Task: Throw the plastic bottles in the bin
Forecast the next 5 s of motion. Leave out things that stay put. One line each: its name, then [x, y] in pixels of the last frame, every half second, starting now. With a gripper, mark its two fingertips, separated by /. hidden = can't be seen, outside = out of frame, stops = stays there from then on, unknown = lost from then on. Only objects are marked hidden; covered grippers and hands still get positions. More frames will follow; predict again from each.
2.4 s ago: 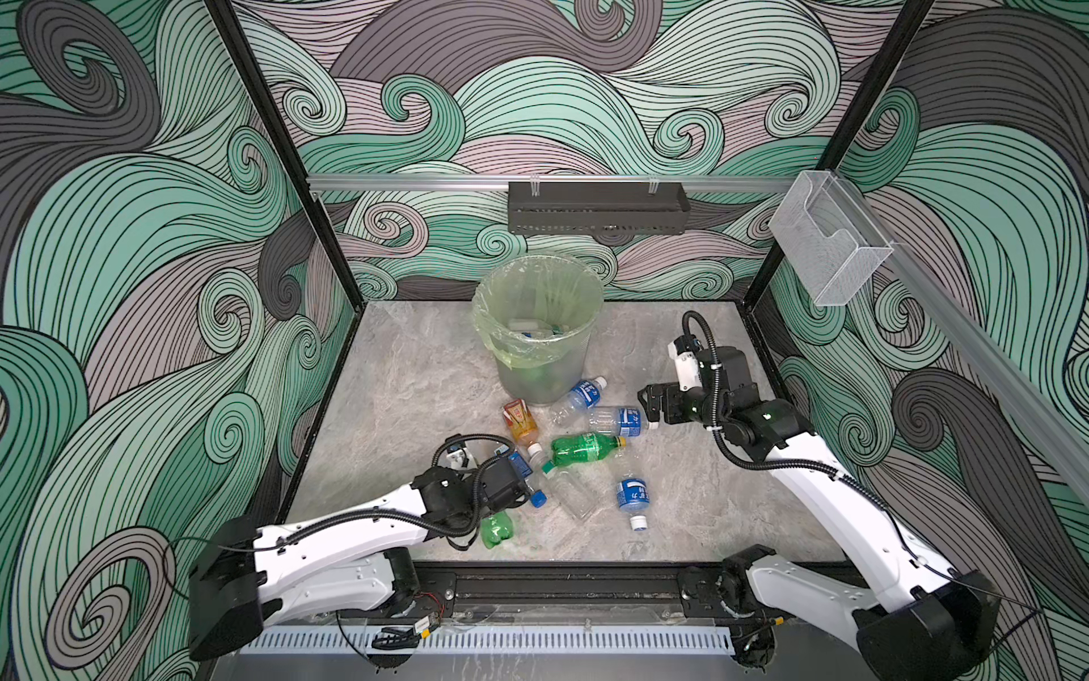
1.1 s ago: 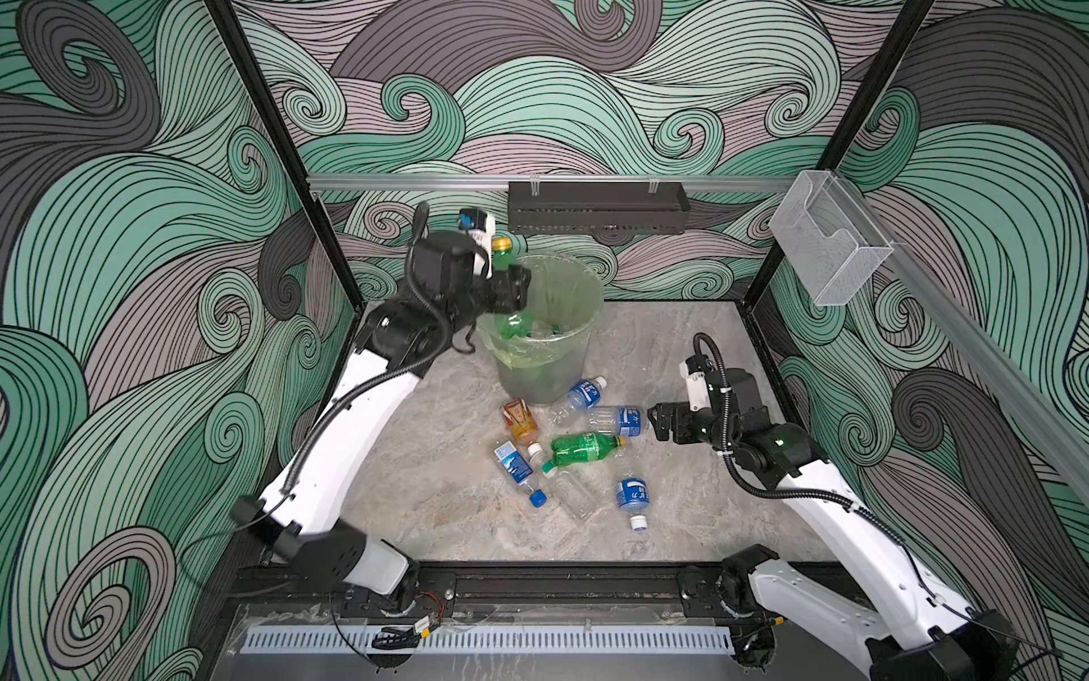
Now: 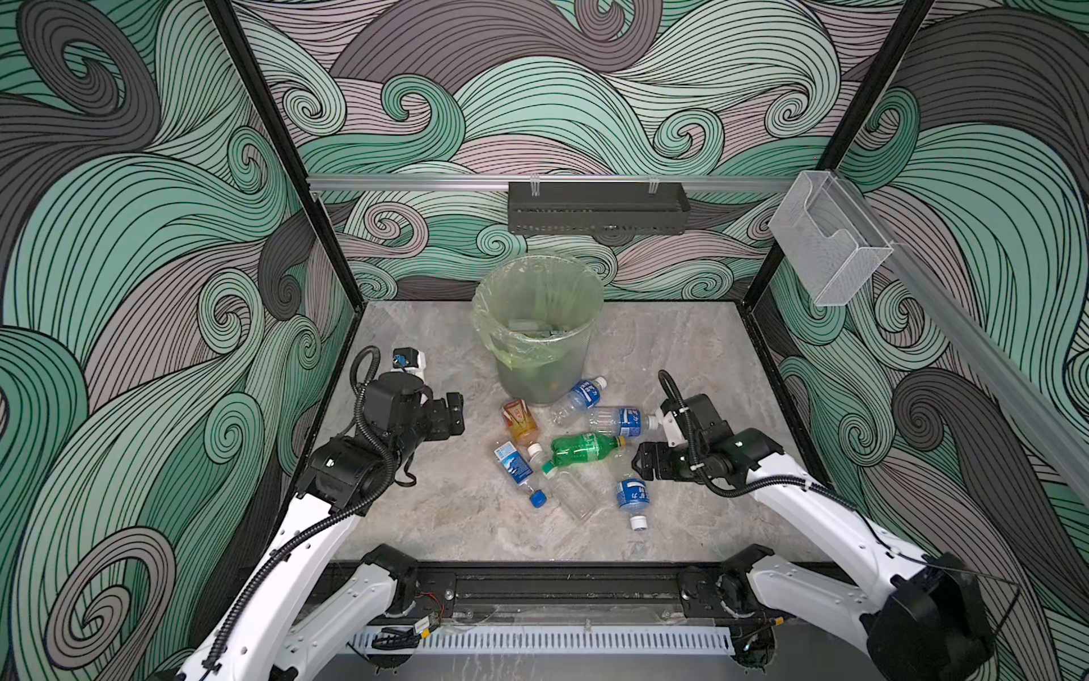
blue-label bottle with white cap: [631, 489] [631, 489] [628, 490] [631, 485] [640, 473] [651, 446] [636, 400] [555, 265] [547, 320] stops
robot's left gripper: [415, 402]/[461, 397] [407, 424]/[453, 417] [406, 429]/[452, 420] [406, 429]/[451, 420] [406, 430]/[450, 420] [407, 430]/[451, 420] [415, 431]/[459, 423] [414, 432]/[459, 426] [435, 441]/[476, 437] [455, 452]/[491, 439] [466, 467]/[500, 450]
robot's right gripper: [633, 466]/[669, 467] [618, 474]/[650, 475] [610, 481]/[639, 481] [613, 478]/[636, 476] [621, 459]/[643, 454] [639, 435]/[660, 430] [627, 389]/[648, 385] [544, 240]/[574, 236] [578, 308]/[612, 298] [624, 392]/[664, 387] [637, 400]/[679, 397]

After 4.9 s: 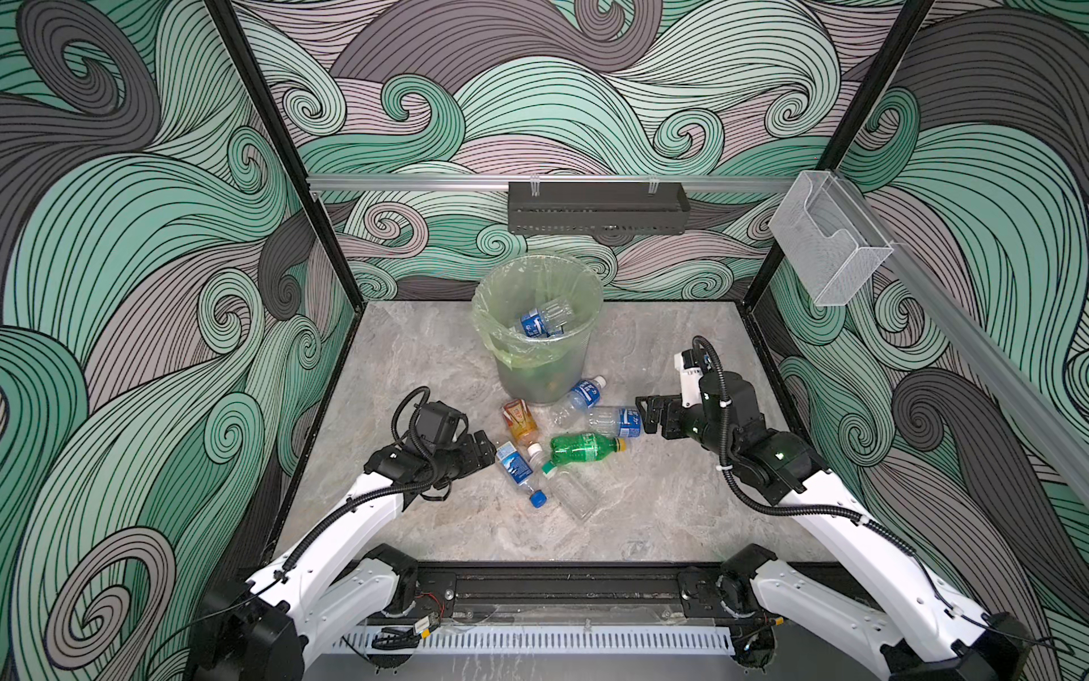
clear bottle with blue cap: [517, 470] [517, 470] [517, 471] [507, 480] [502, 482] [490, 476] [479, 461] [476, 444] [517, 286] [558, 305] [556, 318]
robot's left gripper: [462, 467]/[496, 450] [481, 474]/[516, 458] [497, 467]/[528, 455] [486, 474]/[516, 464] [492, 475]/[514, 469] [480, 468]/[501, 464] [467, 451]/[489, 449] [474, 428]/[496, 434] [506, 275]/[534, 277] [494, 310]/[538, 311] [442, 386]/[488, 389]
robot's right gripper: [637, 400]/[679, 397] [637, 401]/[678, 399] [636, 406]/[678, 403] [636, 405]/[677, 403] [636, 407]/[677, 405] [636, 407]/[677, 405] [635, 408]/[676, 407] [629, 415]/[669, 413] [628, 414]/[666, 412] [635, 420]/[674, 418] [628, 426]/[664, 412]

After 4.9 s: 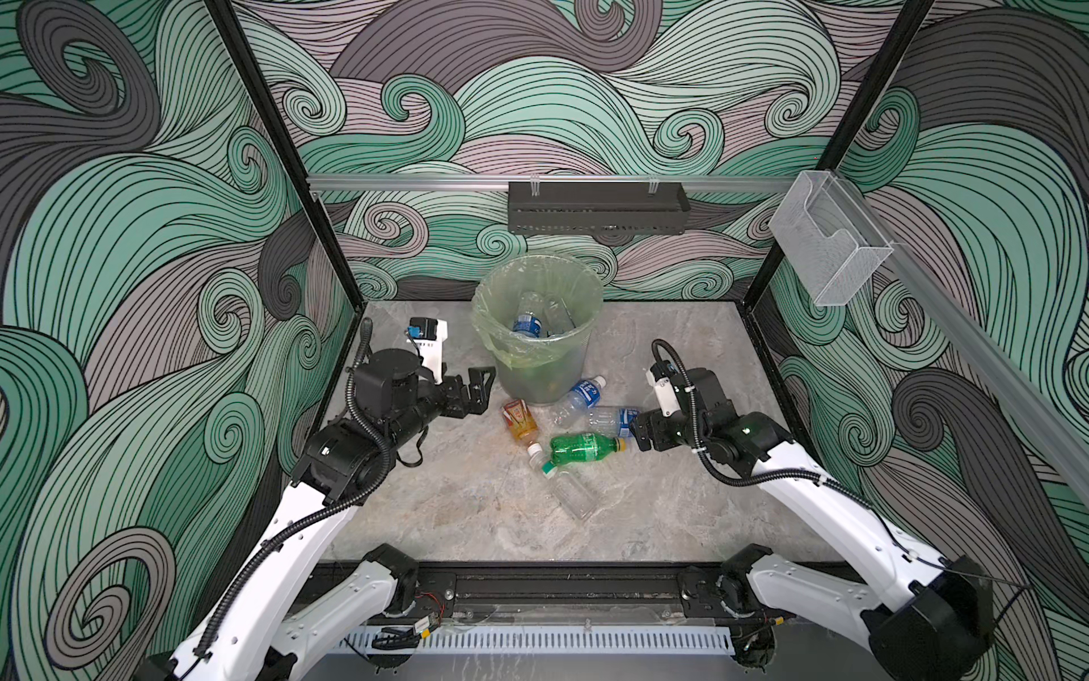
blue-label bottle with white cap: [619, 421] [619, 421] [622, 425] [624, 427] [631, 425] [642, 415] [652, 414] [650, 379] [579, 332] [539, 319] [544, 327]
robot's left gripper: [447, 365]/[493, 369] [420, 427]/[467, 426] [409, 440]/[457, 438] [408, 440]/[457, 438] [408, 441]/[457, 439] [409, 444]/[457, 442] [415, 441]/[463, 439] [416, 437]/[464, 434] [418, 433]/[466, 428] [421, 428]/[468, 422] [426, 429]/[472, 424]
robot's right gripper: [631, 426]/[669, 414] [607, 432]/[630, 403] [608, 436]/[622, 409] [606, 435]/[619, 413] [613, 427]/[629, 413] [626, 409]/[647, 400] [640, 402]/[661, 396] [644, 398]/[663, 392] [567, 245]/[594, 236] [580, 319]/[614, 300] [611, 406]/[642, 390]

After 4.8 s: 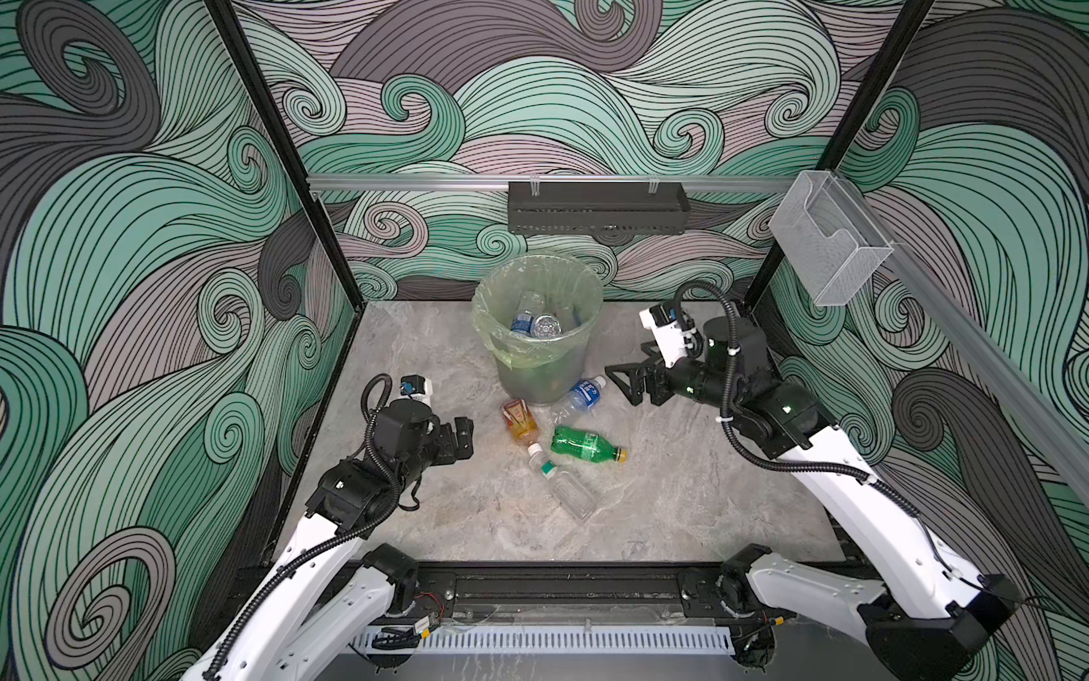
green soda bottle: [587, 446] [587, 446] [587, 446] [584, 449] [579, 455] [575, 458] [586, 447] [609, 429] [637, 418] [623, 365] [557, 289]
robot's right gripper: [607, 370]/[641, 348] [608, 430]/[636, 418] [585, 444]/[611, 432] [573, 452]/[599, 438] [563, 466]/[588, 449] [555, 464]/[577, 448] [562, 458]/[581, 445] [591, 424]/[612, 412] [620, 419]/[641, 408] [612, 369]/[634, 360] [556, 302]/[590, 287]

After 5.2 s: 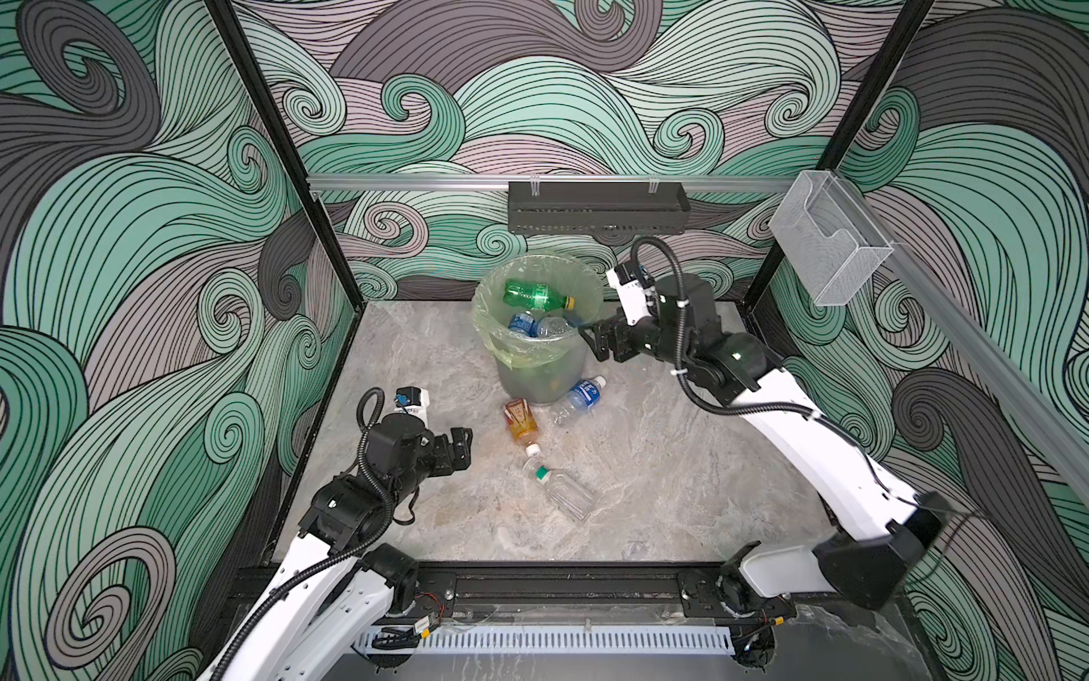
amber bottle with red label: [522, 426] [522, 426] [522, 426] [522, 426] [522, 426] [520, 427] [519, 427] [519, 427] [514, 426] [489, 428] [459, 414]
robot's left gripper: [427, 438]/[471, 432] [449, 431]/[489, 425] [470, 443]/[506, 434] [497, 435]/[533, 427] [509, 436]/[540, 428] [505, 443]/[536, 435] [503, 445]/[534, 436] [503, 422]/[532, 424] [505, 425]/[527, 428] [483, 434]/[506, 434] [456, 407]/[481, 408]
robot's right gripper: [581, 329]/[617, 313] [621, 401]/[659, 387] [632, 423]/[670, 414] [629, 426]/[667, 419] [633, 428]/[670, 422] [632, 431]/[669, 426] [628, 430]/[664, 425] [629, 431]/[665, 426] [629, 431]/[665, 426] [626, 429]/[662, 424] [621, 428]/[656, 423]

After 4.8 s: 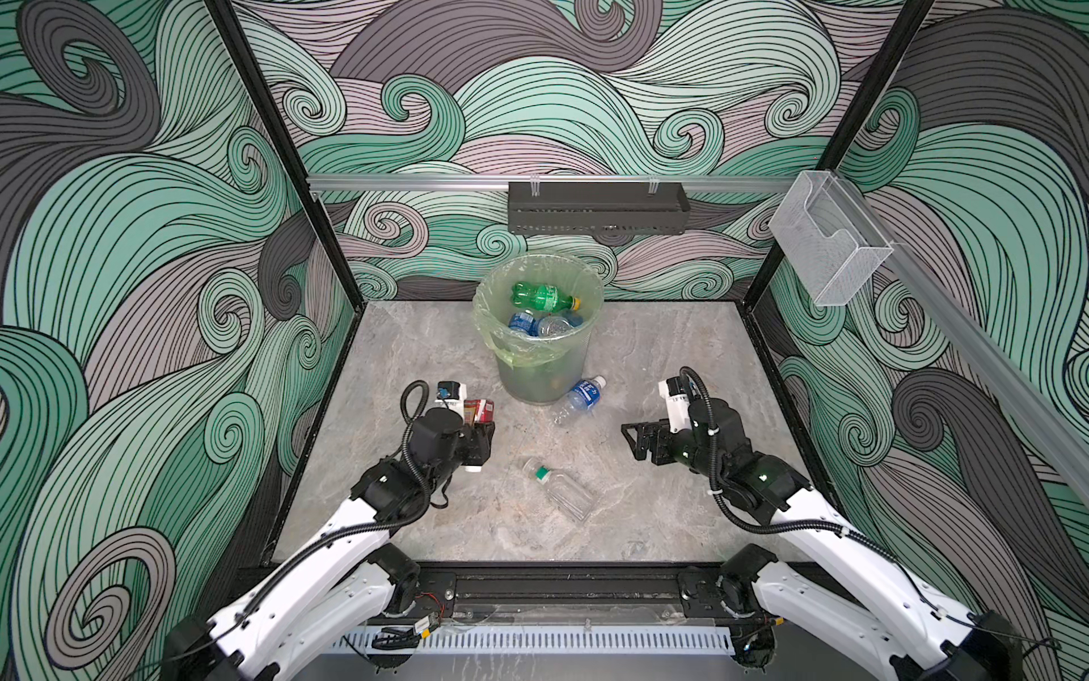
amber bottle with red label: [476, 429] [503, 375] [584, 301] [574, 297] stops
clear bottle with green neck band: [563, 494] [563, 494] [563, 494] [563, 494] [563, 494] [562, 494] [562, 492] [566, 482] [598, 434] [617, 403] [606, 356]
robot's left gripper: [468, 425]/[492, 425] [472, 368]/[498, 371] [535, 279]/[577, 284] [464, 345]/[511, 353] [412, 427]/[462, 426] [405, 438]/[455, 435] stops
robot's right gripper: [623, 428]/[658, 423] [620, 428]/[654, 423] [626, 431]/[661, 426] [614, 448]/[645, 437] [578, 486]/[603, 464] [551, 505]/[576, 478] [551, 507]/[573, 485] [557, 495]/[575, 478] [589, 443]/[610, 433] [613, 429]/[633, 419] [583, 332]/[604, 320]

